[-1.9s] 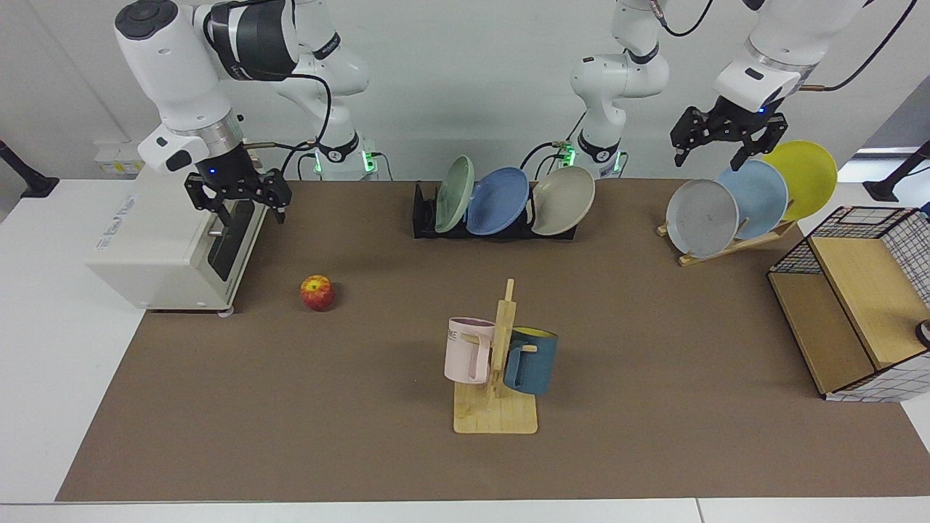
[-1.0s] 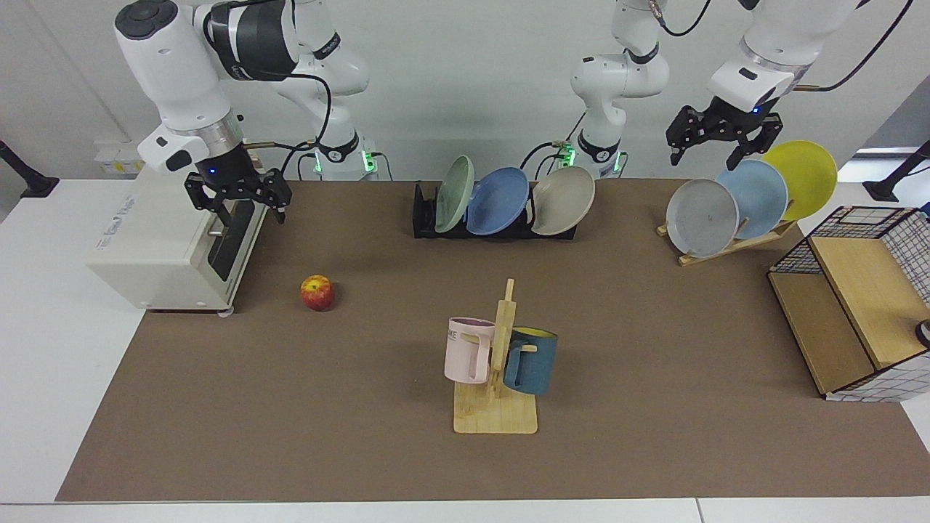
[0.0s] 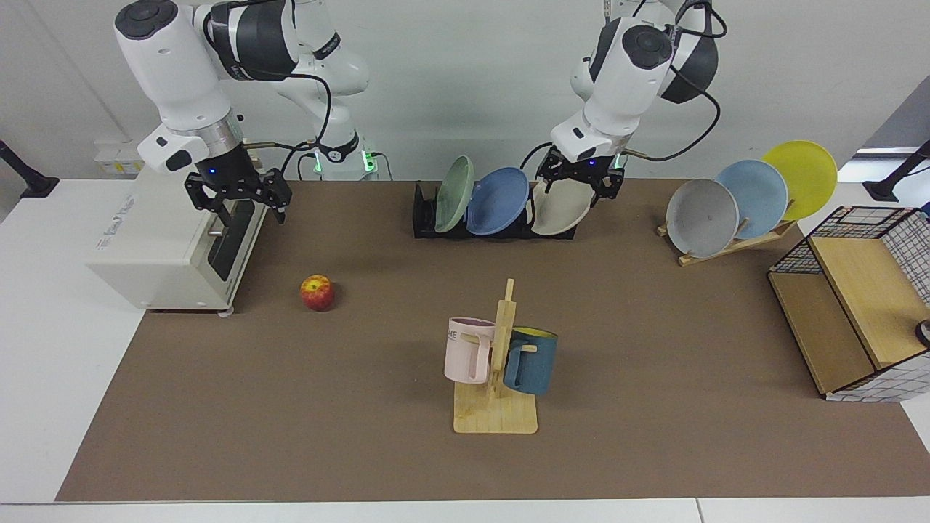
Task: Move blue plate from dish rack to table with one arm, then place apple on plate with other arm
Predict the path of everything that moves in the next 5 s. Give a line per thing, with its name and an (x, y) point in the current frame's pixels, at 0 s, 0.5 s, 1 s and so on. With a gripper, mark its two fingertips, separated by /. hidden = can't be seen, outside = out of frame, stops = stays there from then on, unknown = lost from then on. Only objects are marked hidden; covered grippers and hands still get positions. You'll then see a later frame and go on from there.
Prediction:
blue plate: (497, 200) (497, 200) (496, 200) (512, 196) (525, 217) (523, 265) (495, 280) (485, 288) stops
robot's left gripper: (546, 191)/(586, 204) (506, 193)/(542, 204) (501, 197)/(524, 200) (520, 190)/(525, 190) (564, 209)/(570, 210) (550, 270)/(554, 271) (514, 284)/(518, 286) (514, 284)/(533, 293) (542, 265)/(581, 276) (606, 191)/(655, 199) (631, 156)/(683, 160)
robot's right gripper: (233, 224)/(282, 222) (233, 224)/(282, 222) (233, 224)/(282, 222) (227, 224)/(277, 223) (236, 248)/(284, 246) (280, 281)/(324, 276) (283, 284)/(325, 280) (293, 287)/(333, 283) (301, 295)/(339, 290) (306, 299)/(334, 295) (313, 295)/(343, 290)

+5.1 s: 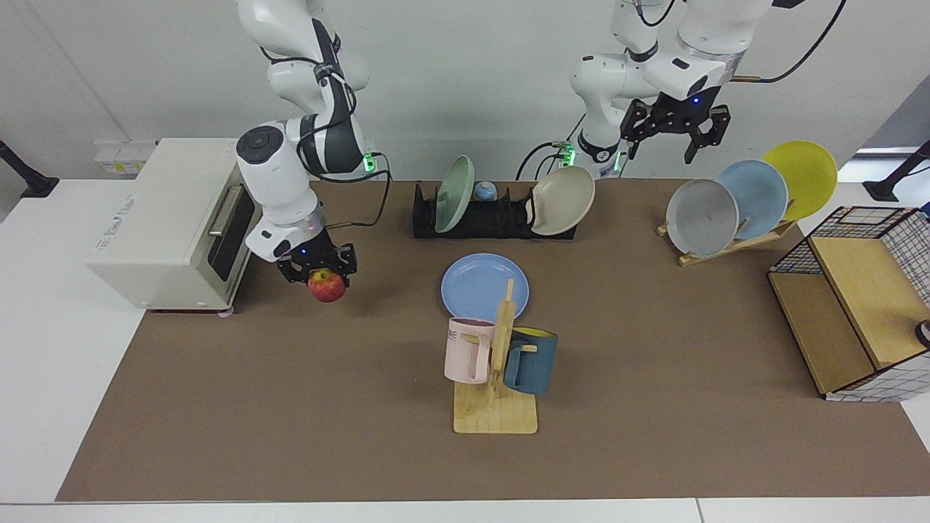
red apple: (327, 285) (390, 264) (450, 256) (487, 275) (487, 277) (488, 280) (488, 279) (470, 271) stops
robot's right gripper: (317, 290)/(348, 286) (380, 269)/(411, 267) (441, 263)/(470, 259) (474, 282)/(502, 277) (474, 284)/(501, 280) (475, 287)/(502, 282) (467, 290)/(505, 284) (406, 269)/(448, 265) (329, 268)/(376, 261) (263, 211)/(314, 209) (216, 181)/(267, 183)

